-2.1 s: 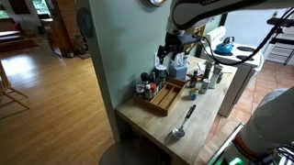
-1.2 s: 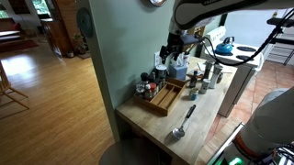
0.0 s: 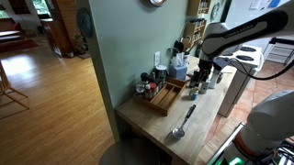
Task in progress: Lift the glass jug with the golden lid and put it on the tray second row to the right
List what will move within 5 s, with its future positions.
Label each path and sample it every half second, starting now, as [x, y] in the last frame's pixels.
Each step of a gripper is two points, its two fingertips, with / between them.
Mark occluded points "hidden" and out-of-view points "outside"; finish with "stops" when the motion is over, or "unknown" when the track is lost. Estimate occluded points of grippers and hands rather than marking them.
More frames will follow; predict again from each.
gripper: [204, 81]/[197, 86] [203, 82]/[197, 88] [200, 83]/[200, 90] [200, 82]/[199, 90] [198, 83]/[200, 91] [196, 85]/[200, 92] [194, 88]/[199, 94] [192, 87]/[197, 94] [191, 88]/[196, 95] [191, 91]/[194, 96] [191, 90]/[192, 95]

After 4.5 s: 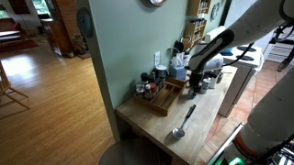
glass jar with golden lid: [192, 94] [191, 91] [189, 88] [186, 85] [179, 82] [174, 82] [170, 83] [169, 83] [169, 84] stops
gripper: [191, 91]/[194, 96] [191, 90]/[192, 95] [191, 86]/[188, 90] [188, 83]/[183, 87] [181, 80]/[176, 83] [176, 80]/[171, 83] [172, 81]/[167, 84] [171, 82]/[166, 84] [171, 82]/[166, 84] [173, 83]/[168, 86] [174, 84]/[169, 87]

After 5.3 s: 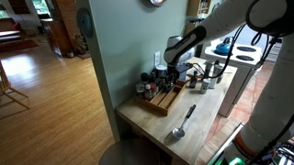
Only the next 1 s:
gripper: [174, 85]/[170, 87] [181, 82]/[174, 87] [195, 83]/[190, 88]

